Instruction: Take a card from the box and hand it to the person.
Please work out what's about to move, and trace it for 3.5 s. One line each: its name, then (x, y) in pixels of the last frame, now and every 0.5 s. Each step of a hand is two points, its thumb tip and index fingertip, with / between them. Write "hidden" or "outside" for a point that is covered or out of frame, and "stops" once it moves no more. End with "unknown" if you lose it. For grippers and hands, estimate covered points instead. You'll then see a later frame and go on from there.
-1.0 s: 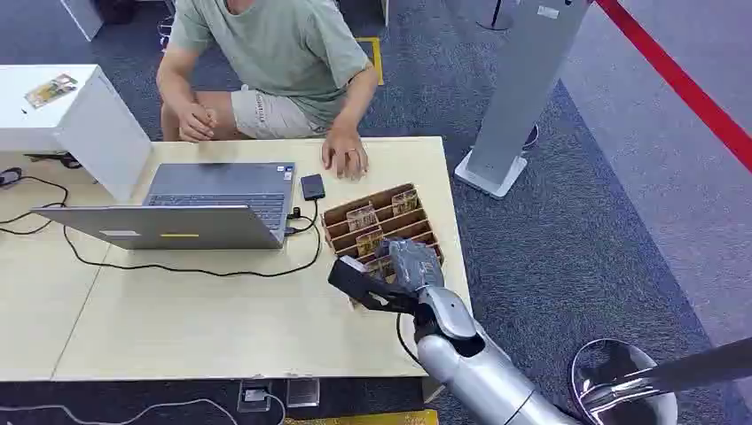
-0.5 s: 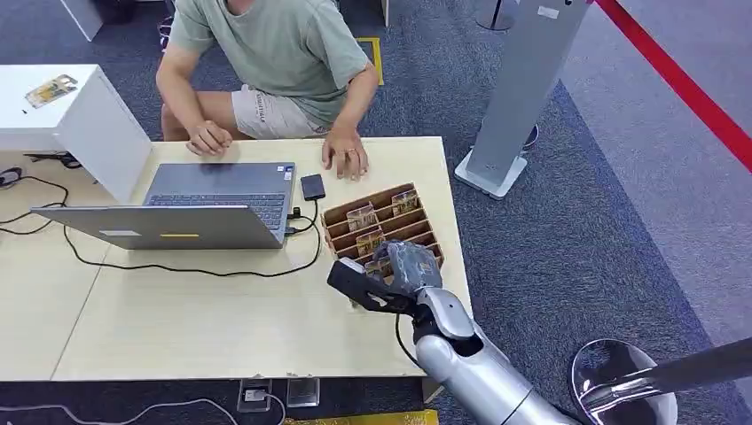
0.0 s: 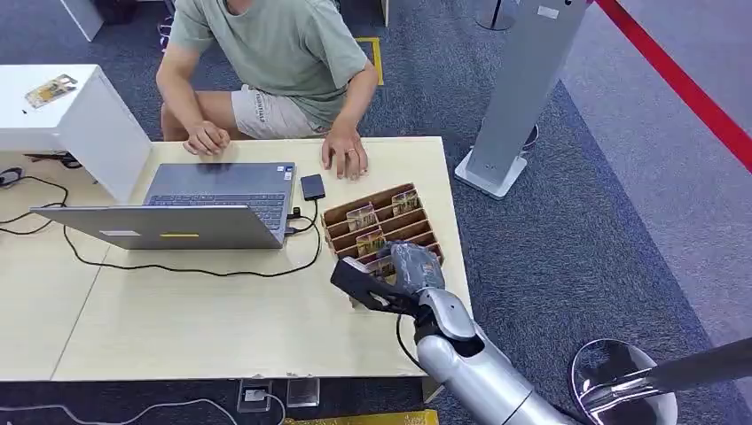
small yellow printed card: (381, 269) (387, 271) (389, 272) (388, 272) (389, 271) (391, 241) (393, 210) (395, 180)
five-fingered robot hand: (387, 278)/(380, 256) (391, 278)/(387, 259) (391, 278)/(387, 261) (389, 278)/(383, 263) (389, 277)/(384, 263) (393, 247)/(392, 233) (398, 216)/(401, 203) (402, 186)/(409, 173)
human hand on the right: (327, 167)/(341, 177) (327, 168)/(341, 177) (327, 168)/(341, 177) (327, 168)/(341, 177) (327, 168)/(341, 178) (339, 166)/(358, 177) (352, 165)/(374, 175) (364, 163)/(391, 174)

